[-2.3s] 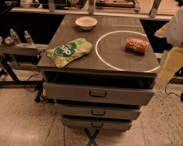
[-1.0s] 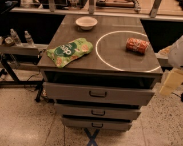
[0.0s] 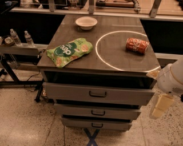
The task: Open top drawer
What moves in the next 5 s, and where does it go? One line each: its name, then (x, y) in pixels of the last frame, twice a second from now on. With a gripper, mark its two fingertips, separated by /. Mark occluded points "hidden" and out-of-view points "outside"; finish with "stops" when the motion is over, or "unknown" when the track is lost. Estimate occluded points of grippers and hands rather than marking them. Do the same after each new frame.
gray wooden drawer with black handle: (98, 89) (98, 89) (98, 89) (98, 89) (98, 89) (98, 90) (98, 95) (98, 99) stops
robot gripper with yellow fingers: (147, 75)/(153, 117) (144, 77)/(151, 120) (139, 80)/(146, 121) (133, 82)/(140, 121) (127, 84)/(134, 119) (126, 87)/(129, 111) (129, 97)/(130, 103) (139, 106)/(139, 110) (141, 105)/(142, 108) (133, 99)/(134, 102) (127, 96)/(128, 98)

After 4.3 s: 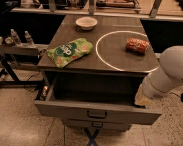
gray wooden drawer with black handle: (98, 99) (98, 99) (98, 99) (98, 99) (97, 100) (97, 103) (97, 103) (97, 105) (97, 107) (97, 109) (97, 110)
robot gripper with yellow fingers: (135, 101)/(136, 104) (129, 97)/(130, 100) (125, 97)/(126, 100) (124, 100)/(125, 102) (126, 104)/(127, 107) (129, 109)/(130, 113) (130, 111)/(131, 115) (131, 114)/(132, 117) (134, 117)/(135, 121) (135, 121)/(137, 124) (136, 123)/(138, 126)

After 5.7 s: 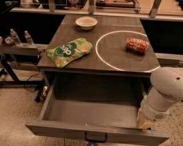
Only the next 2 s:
robot gripper with yellow fingers: (138, 125)/(139, 128) (139, 107)/(140, 110) (144, 83)/(146, 86) (159, 57)/(160, 60) (174, 31)/(174, 33)

